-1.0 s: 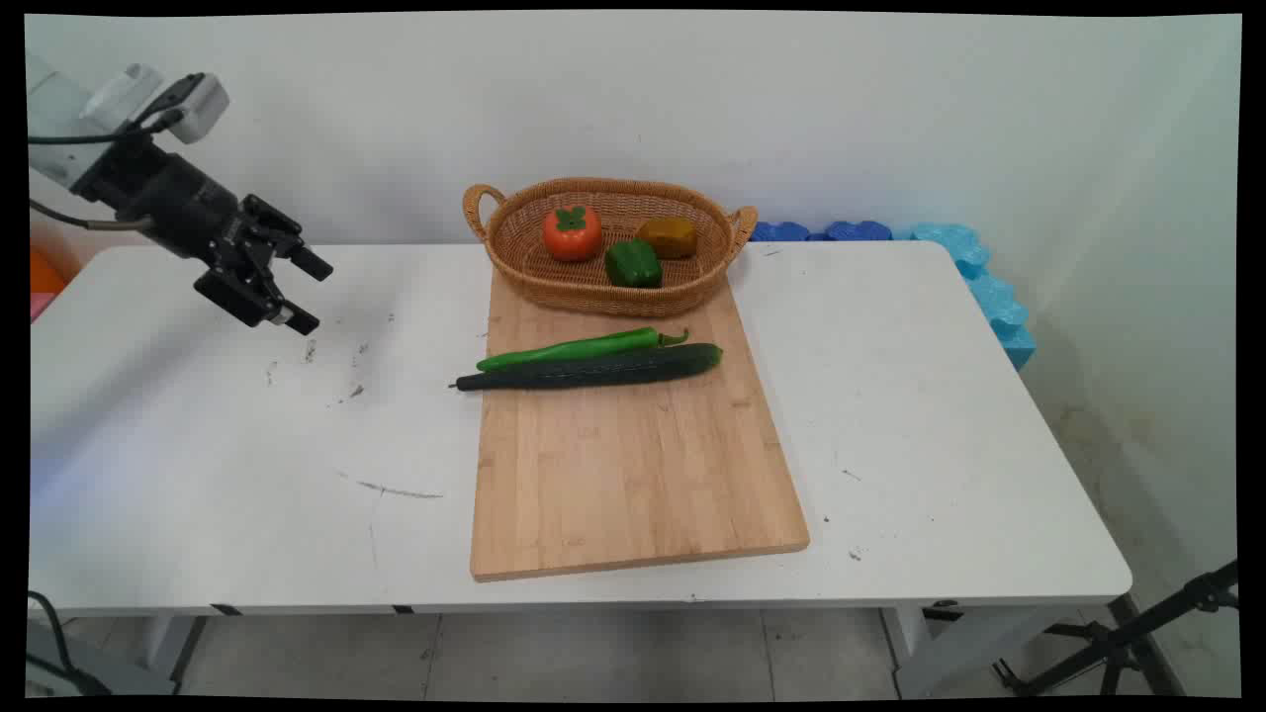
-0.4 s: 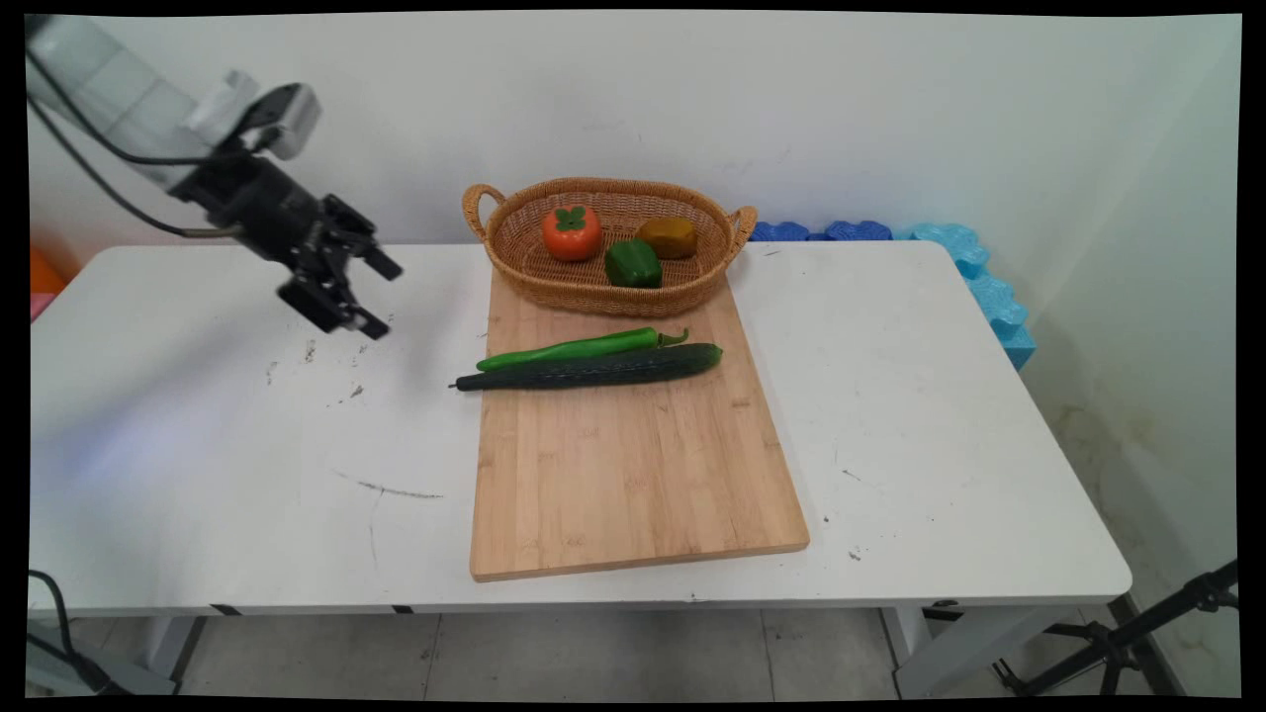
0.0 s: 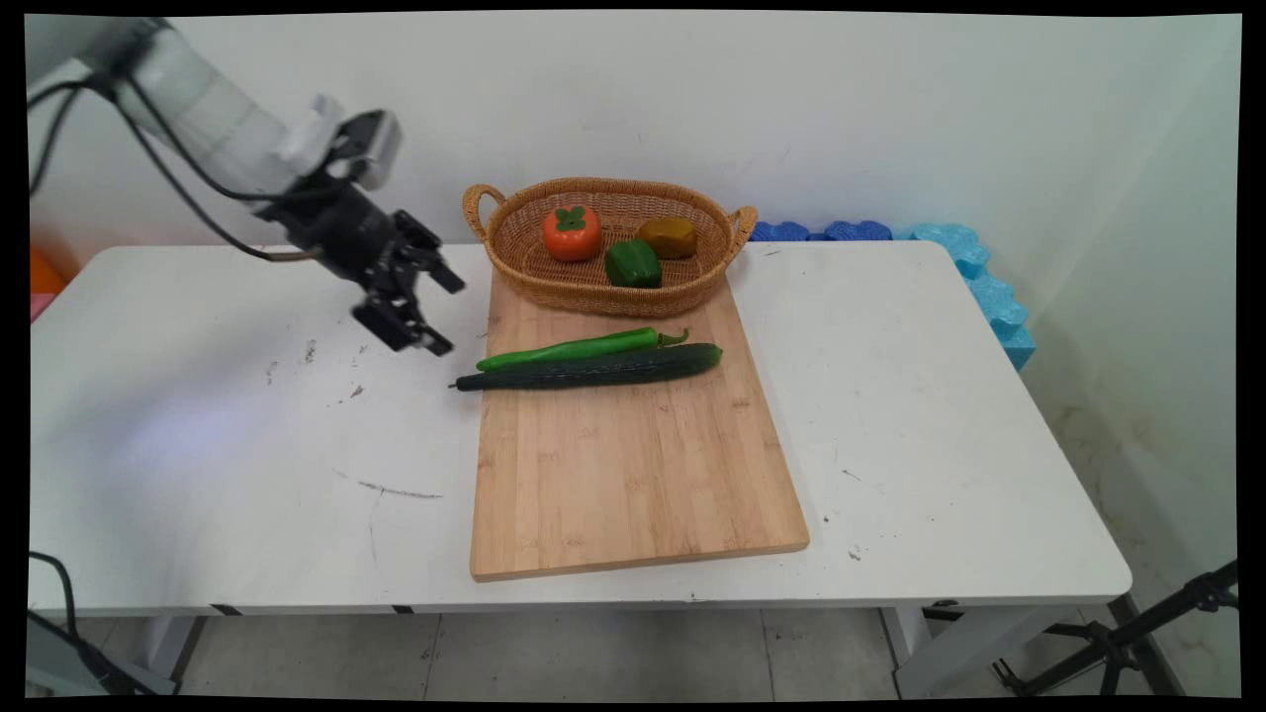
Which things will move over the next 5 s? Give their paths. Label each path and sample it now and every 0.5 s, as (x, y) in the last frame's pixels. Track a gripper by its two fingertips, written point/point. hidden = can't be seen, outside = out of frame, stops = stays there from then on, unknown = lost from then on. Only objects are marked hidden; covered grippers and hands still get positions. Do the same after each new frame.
dark green cucumber: (595, 370) (595, 370) (595, 370) (595, 370) (596, 371) (597, 372) (587, 343) (577, 314) (565, 270) (564, 234) (576, 235)
black robot gripper: (447, 350)/(461, 287) (523, 368)/(545, 306) (599, 382)/(617, 319) (649, 391)/(656, 330) (671, 392)/(674, 342) (680, 387)/(682, 352) (672, 354)/(674, 321) (663, 322)/(665, 289) (649, 279)/(653, 248) (641, 242)/(645, 212) (650, 241)/(652, 210)

